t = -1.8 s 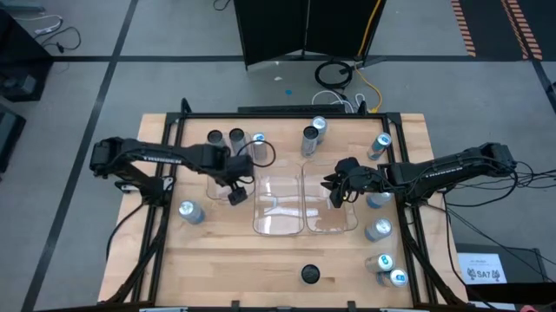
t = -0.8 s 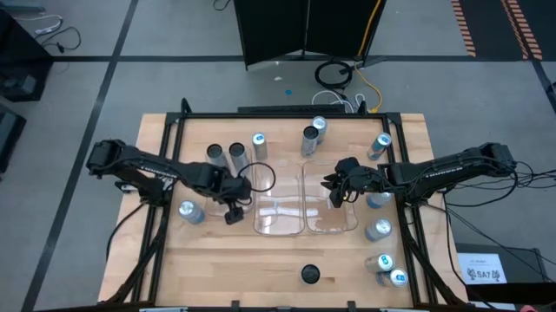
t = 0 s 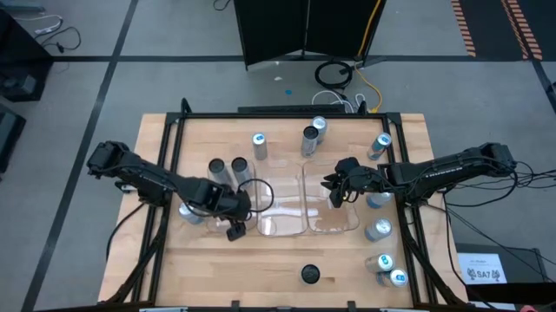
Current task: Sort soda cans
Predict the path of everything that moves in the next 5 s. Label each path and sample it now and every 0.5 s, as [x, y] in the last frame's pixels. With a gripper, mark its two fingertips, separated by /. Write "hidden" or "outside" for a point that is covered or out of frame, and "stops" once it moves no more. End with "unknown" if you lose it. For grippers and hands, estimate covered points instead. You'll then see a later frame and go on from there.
blue and silver can: [191, 212] [191, 212] [191, 212] [191, 212] [191, 212] [191, 212] [191, 212] [191, 212] [191, 212] [186, 207] [215, 192]
robot's left gripper: [240, 208]/[245, 227] [235, 214]/[241, 233] [229, 201]/[237, 221] [192, 178]/[208, 194] [181, 174]/[201, 182] [182, 177]/[202, 186] [186, 198]/[204, 208] [180, 204]/[198, 214] [181, 208]/[194, 217] [178, 206]/[192, 216] [201, 187]/[211, 199]

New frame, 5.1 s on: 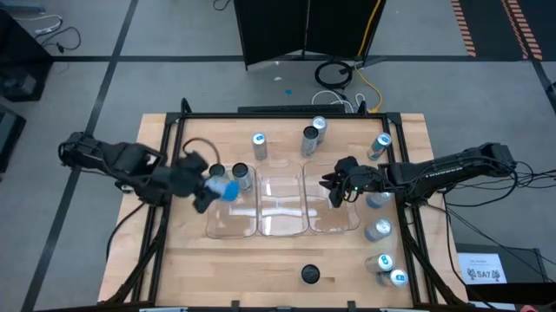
blue and silver can: [222, 188] [274, 154] [281, 170] [289, 176] stops
robot's left gripper: [211, 179]/[221, 192] [263, 145]/[271, 159] [272, 161]/[279, 175] [283, 166]/[288, 182] [282, 167]/[288, 185] [281, 165]/[287, 183] [271, 161]/[276, 181] [227, 156]/[236, 175] [210, 153]/[216, 173] [220, 166]/[221, 187] [220, 171]/[220, 191]
robot's right gripper: [319, 182]/[321, 178] [317, 180]/[320, 176] [318, 180]/[320, 176] [318, 180]/[320, 176] [318, 180]/[320, 176] [318, 180]/[320, 176] [318, 180]/[320, 176] [319, 183]/[322, 179] [317, 182]/[319, 178] [313, 177]/[315, 173] [306, 155]/[308, 151]

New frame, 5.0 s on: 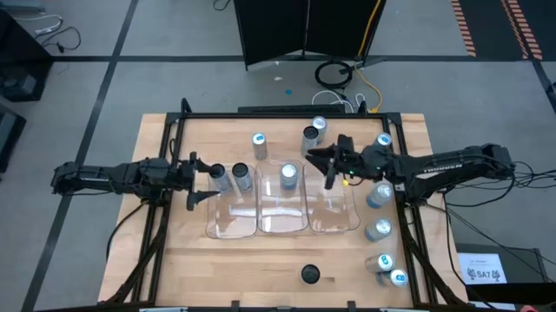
robot's right gripper: [306, 155]/[308, 151] [276, 144]/[279, 139] [265, 140]/[268, 134] [263, 141]/[268, 132] [253, 153]/[263, 133] [245, 133]/[259, 117] [249, 128]/[263, 116] [249, 134]/[263, 121] [252, 142]/[265, 128] [254, 145]/[267, 132] [257, 143]/[265, 135]

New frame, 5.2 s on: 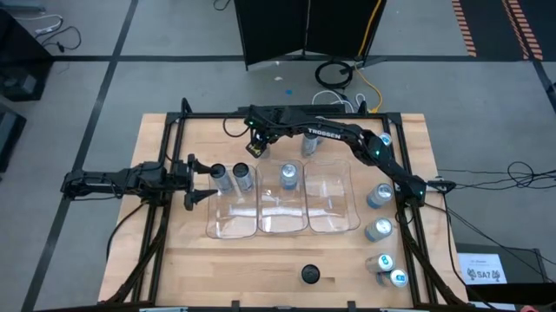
slim silver can with blue tab: [261, 146] hidden hidden [334, 166] [335, 173] stops
robot's right gripper: [258, 142]/[265, 134] [271, 129]/[280, 120] [313, 143]/[323, 132] [333, 166]/[344, 159] [334, 175]/[344, 168] [332, 169]/[343, 163] [331, 170]/[343, 163] [330, 171]/[341, 165] [330, 166]/[343, 158] [321, 139]/[333, 130] [319, 143]/[335, 131]

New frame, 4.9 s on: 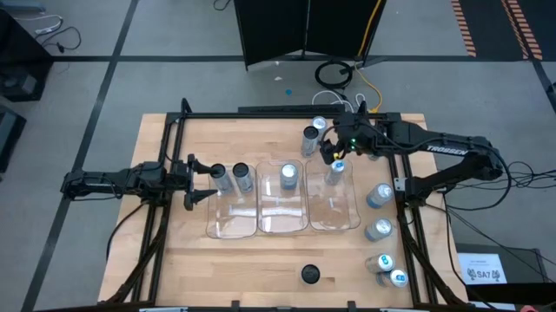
slim can with black top: [309, 141] [309, 141] [309, 141] [309, 141] [309, 141] hidden hidden hidden [256, 146] stops
robot's right gripper: [319, 142]/[334, 131] [317, 142]/[335, 130] [306, 142]/[323, 131] [302, 139]/[320, 129] [303, 138]/[314, 132] [289, 132]/[299, 127] [269, 129]/[279, 121] [251, 140]/[261, 131] [251, 145]/[260, 135] [251, 145]/[260, 135] [252, 144]/[264, 130]

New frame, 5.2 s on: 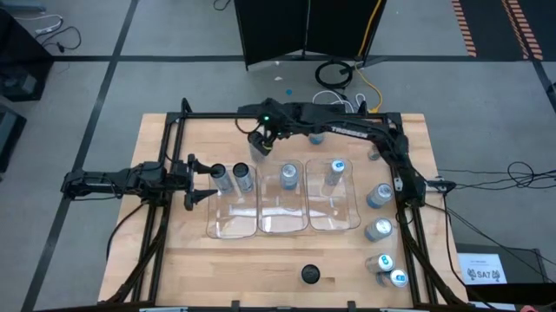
blue and silver can: [318, 130] [318, 130] [318, 130] [318, 130] [318, 130] [320, 129] [321, 121] [300, 138] [279, 160] [273, 170] [271, 176]
robot's right gripper: [259, 139]/[271, 125] [315, 135]/[328, 120] [322, 135]/[338, 128] [310, 126]/[325, 120] [312, 124]/[327, 118] [312, 132]/[328, 127] [315, 125]/[327, 120] [296, 138]/[306, 129] [276, 168]/[282, 153] [267, 179]/[271, 163] [267, 183]/[270, 168]

